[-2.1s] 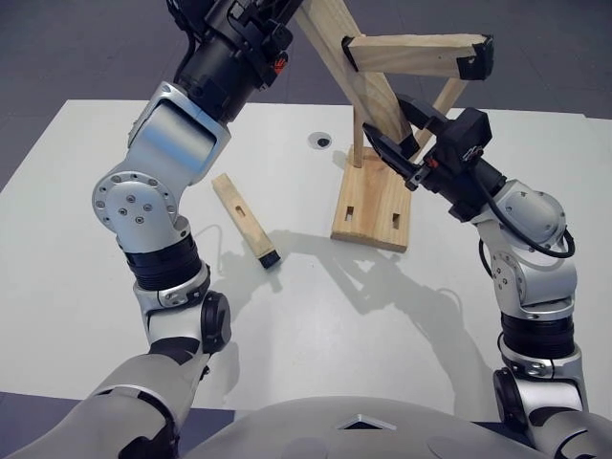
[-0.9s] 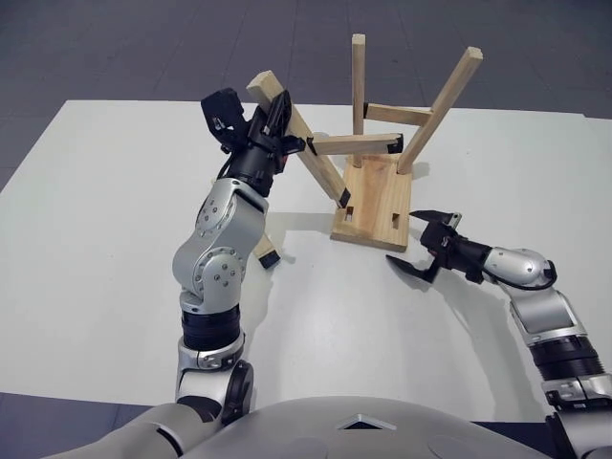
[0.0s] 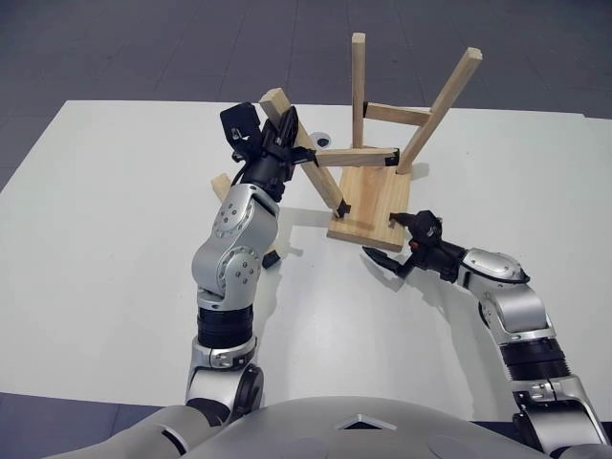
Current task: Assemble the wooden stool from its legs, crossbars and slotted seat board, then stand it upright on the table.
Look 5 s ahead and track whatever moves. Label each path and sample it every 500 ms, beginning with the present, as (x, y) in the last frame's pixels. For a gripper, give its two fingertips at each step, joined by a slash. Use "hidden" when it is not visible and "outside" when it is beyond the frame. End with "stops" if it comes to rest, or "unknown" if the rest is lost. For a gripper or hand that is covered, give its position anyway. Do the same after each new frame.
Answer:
slotted wooden leg with black tip: (307, 155) (308, 147) (308, 147) (302, 152) (302, 155) (307, 160) (321, 162) (329, 154) (321, 153) stops
wooden crossbar with black ends: (355, 158) (360, 151) (360, 151) (351, 157) (351, 159) (356, 170) (369, 186) (368, 186) (354, 187) stops
left gripper: (276, 112)/(294, 106) (278, 104)/(297, 97) (280, 103)/(299, 97) (273, 111)/(290, 104) (273, 114)/(290, 108) (280, 122)/(300, 118) (301, 129)/(324, 129) (309, 129)/(344, 132) (276, 90)/(339, 97) (232, 11)/(311, 14) (184, 58)/(252, 61)
right gripper: (362, 247)/(390, 216) (400, 218)/(448, 200) (400, 217)/(451, 200) (399, 218)/(448, 201) (399, 218)/(448, 201) (399, 218)/(449, 200) (401, 217)/(451, 199) (402, 212)/(451, 195) (402, 200)/(448, 179) (398, 195)/(437, 164) (373, 223)/(396, 191)

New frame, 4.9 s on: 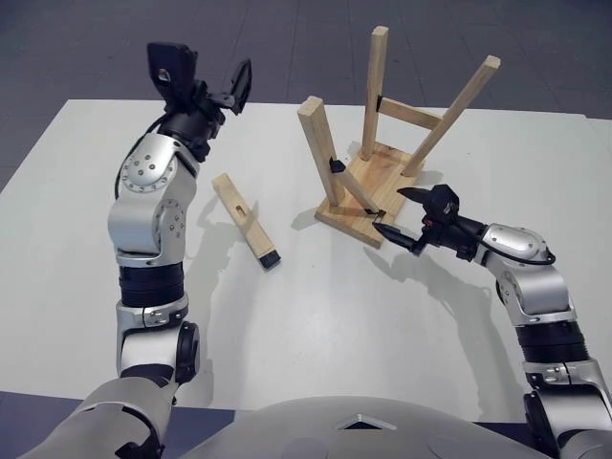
wooden crossbar with black ends: (356, 187) (356, 187) (357, 186) (358, 186) (368, 177) (379, 168) (402, 184) (405, 186) (413, 108) (404, 108) (399, 108)
left gripper: (176, 56)/(249, 59) (216, 66)/(267, 68) (256, 75)/(286, 77) (296, 84)/(304, 85) (296, 84)/(304, 85) (295, 84)/(303, 85) (210, 0)/(225, 0) (339, 98)/(351, 109) (369, 119)/(390, 149) (362, 104)/(392, 157) (362, 113)/(383, 153)
right gripper: (373, 224)/(397, 190) (371, 219)/(390, 195) (370, 214)/(384, 199) (368, 208)/(378, 204) (387, 197)/(395, 190) (406, 186)/(413, 177) (417, 170)/(424, 162) (416, 166)/(424, 158) (440, 82)/(445, 70) (432, 77)/(437, 64) (427, 76)/(432, 64)

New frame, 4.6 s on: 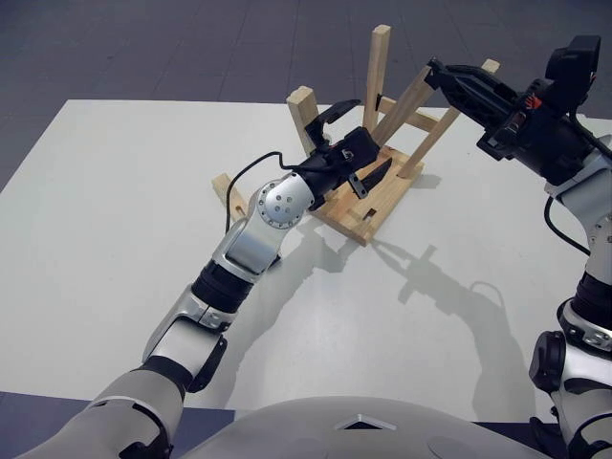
wooden crossbar with black ends: (403, 108) (398, 108) (392, 109) (389, 128) (409, 143) (403, 146) (398, 148) (400, 146) (406, 137) (413, 128) (389, 154)
left gripper: (361, 101)/(392, 159) (363, 116)/(381, 151) (362, 127)/(369, 145) (356, 132)/(359, 152) (371, 135)/(369, 160) (365, 131)/(363, 157) (361, 129)/(359, 155) (362, 118)/(362, 150) (367, 88)/(369, 134) (371, 57)/(377, 119) (170, 63)/(229, 110)
right gripper: (430, 76)/(435, 63) (426, 77)/(431, 64) (422, 82)/(427, 69) (415, 117)/(423, 102) (410, 142)/(427, 117) (410, 151)/(423, 130) (409, 160)/(421, 138) (409, 162)/(423, 138) (416, 157)/(429, 140) (424, 153)/(435, 142) (399, 175)/(411, 165)

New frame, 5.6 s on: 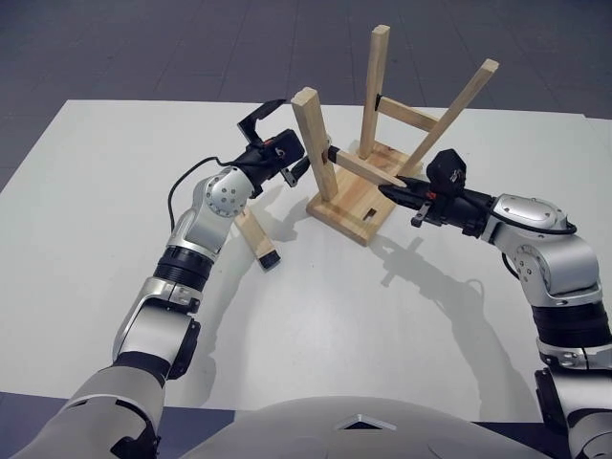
partly assembled wooden stool with slotted seat: (384, 155) (383, 155) (382, 155) (381, 154) (380, 150) (380, 143) (385, 120) (367, 117) (344, 111) (336, 110) (336, 112)
slotted wooden leg with black tip: (317, 145) (313, 146) (315, 150) (317, 151) (318, 151) (320, 150) (358, 120) (338, 123) (320, 129) (312, 130) (307, 130)
wooden crossbar with black ends: (366, 169) (363, 168) (362, 178) (365, 176) (366, 173) (369, 170) (391, 156) (376, 154) (363, 158) (354, 156) (350, 154)
left gripper: (286, 100)/(318, 150) (290, 106)/(319, 155) (294, 113)/(322, 162) (299, 111)/(328, 161) (306, 113)/(334, 163) (321, 118)/(344, 168) (366, 95)/(368, 158) (345, 94)/(360, 158) (375, 78)/(405, 156) outside (179, 74)/(242, 106)
right gripper: (378, 187)/(390, 177) (374, 186)/(387, 176) (374, 193)/(387, 182) (376, 189)/(388, 177) (379, 185)/(391, 172) (382, 182)/(394, 169) (399, 174)/(409, 161) (383, 170)/(395, 156) (372, 172)/(382, 157) (365, 169)/(375, 154) (362, 167)/(372, 152)

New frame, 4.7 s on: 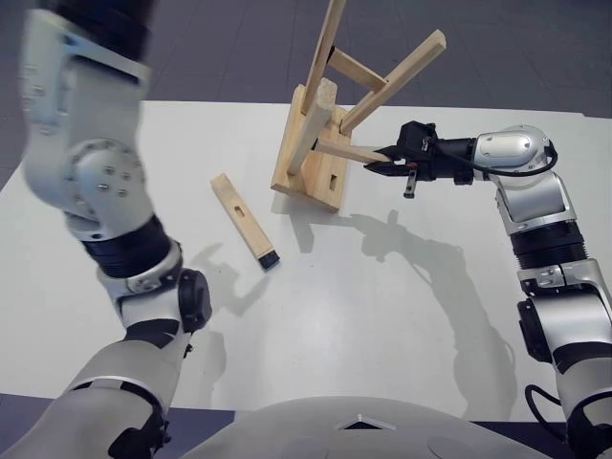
partly assembled wooden stool with slotted seat: (338, 111) (337, 112) (340, 112) (337, 111) (332, 128) (338, 130) stops
slotted wooden leg with black tip: (311, 128) (305, 132) (301, 141) (299, 138) (300, 142) (317, 152) (316, 152) stops
wooden crossbar with black ends: (352, 153) (349, 155) (349, 156) (347, 149) (349, 143) (361, 140) stops
left gripper: outside (194, 76)/(253, 111) (252, 84)/(299, 131) (249, 81)/(297, 127) (251, 82)/(298, 128) (269, 86)/(312, 134) (269, 86)/(311, 134) (269, 85)/(311, 134) (247, 84)/(295, 127) (170, 85)/(235, 99) (191, 136)/(247, 142)
right gripper: (363, 166)/(374, 151) (362, 168)/(372, 152) (363, 166)/(371, 152) (362, 157)/(368, 142) (360, 150)/(362, 132) (350, 157)/(355, 112) (351, 154)/(359, 99) (353, 151)/(363, 86) (383, 113)/(407, 48) (381, 60)/(411, 40) (440, 33)/(462, 22)

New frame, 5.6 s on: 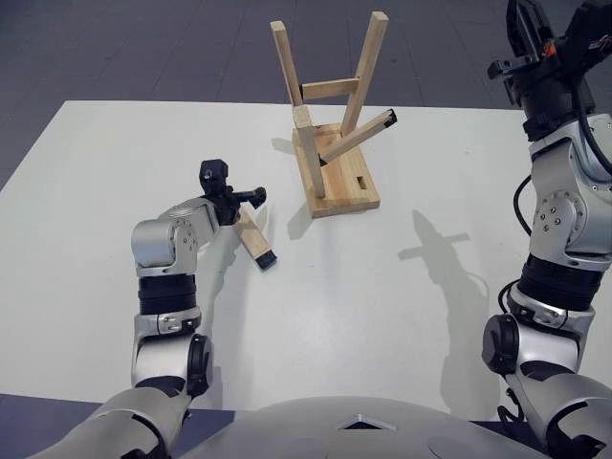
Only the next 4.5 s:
slotted wooden leg with black tip: (243, 223) (228, 221) (229, 230) (230, 228) (232, 224) (132, 80) (230, 33) (257, 33) (284, 33) (305, 33)
left gripper: (215, 198)/(262, 193) (198, 201)/(244, 197) (202, 212)/(241, 210) (212, 211)/(241, 210) (227, 208)/(246, 209) (98, 35)/(142, 38) (241, 0)/(277, 0) (259, 0)/(297, 12) (278, 0)/(318, 23) (292, 0)/(333, 33)
right gripper: (511, 0)/(522, 0) (511, 4)/(520, 2) (508, 20)/(516, 18) (502, 18)/(511, 16) (496, 17)/(505, 15) (491, 0)/(502, 0) (320, 0)/(368, 0) (322, 0)/(374, 0) (324, 0)/(380, 0) (318, 0)/(368, 0)

